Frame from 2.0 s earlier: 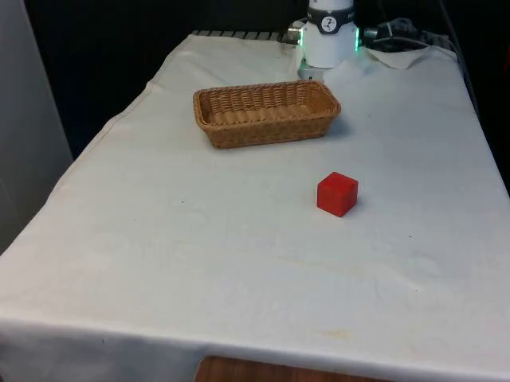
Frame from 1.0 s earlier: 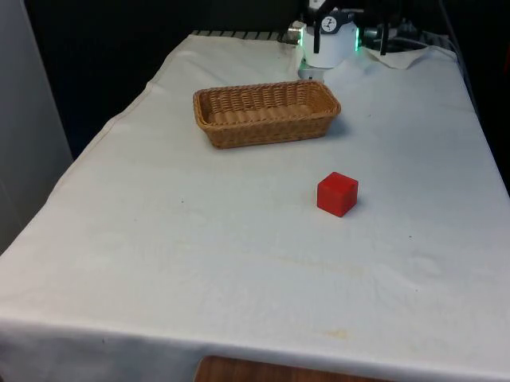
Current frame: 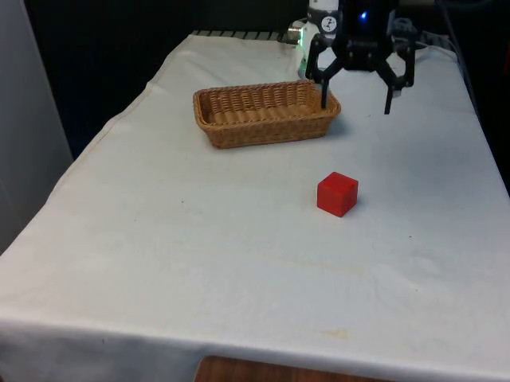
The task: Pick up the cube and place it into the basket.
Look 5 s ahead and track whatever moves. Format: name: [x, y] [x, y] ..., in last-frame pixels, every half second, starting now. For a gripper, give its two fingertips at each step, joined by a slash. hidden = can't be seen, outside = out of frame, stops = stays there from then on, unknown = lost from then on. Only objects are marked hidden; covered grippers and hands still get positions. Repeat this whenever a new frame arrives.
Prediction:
red cube: [337, 194] [337, 194] [337, 194] [337, 194] [337, 194] [340, 195] [343, 197] [344, 184] [343, 156] [339, 131] [333, 114]
black two-finger gripper: [324, 107]/[386, 113] [322, 132]/[382, 141] [324, 146]/[382, 158] [323, 161]/[379, 174] [322, 175]/[376, 190] [324, 186]/[368, 199] [328, 191]/[360, 202] [328, 178]/[361, 188] [328, 151]/[361, 159] [324, 127]/[356, 133] [318, 109]/[350, 114]

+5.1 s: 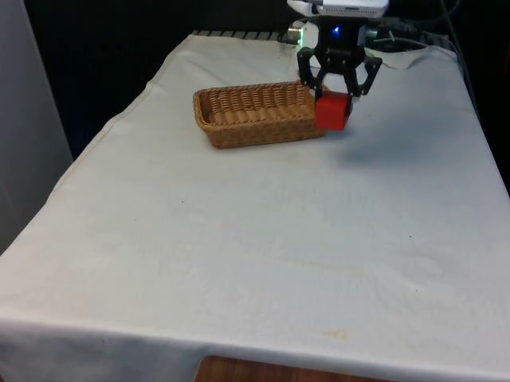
red cube: [332, 111] [321, 97] [311, 89] [301, 88] [286, 92] [272, 94] [265, 101] [261, 106] [258, 110] stops
black two-finger gripper: [317, 106]/[349, 111] [307, 94]/[338, 97] [296, 87]/[326, 89] [288, 88]/[316, 89] [273, 92]/[300, 93] [258, 94]/[286, 95] [250, 100]/[278, 101] [246, 102]/[278, 104] [239, 99]/[284, 101] stops

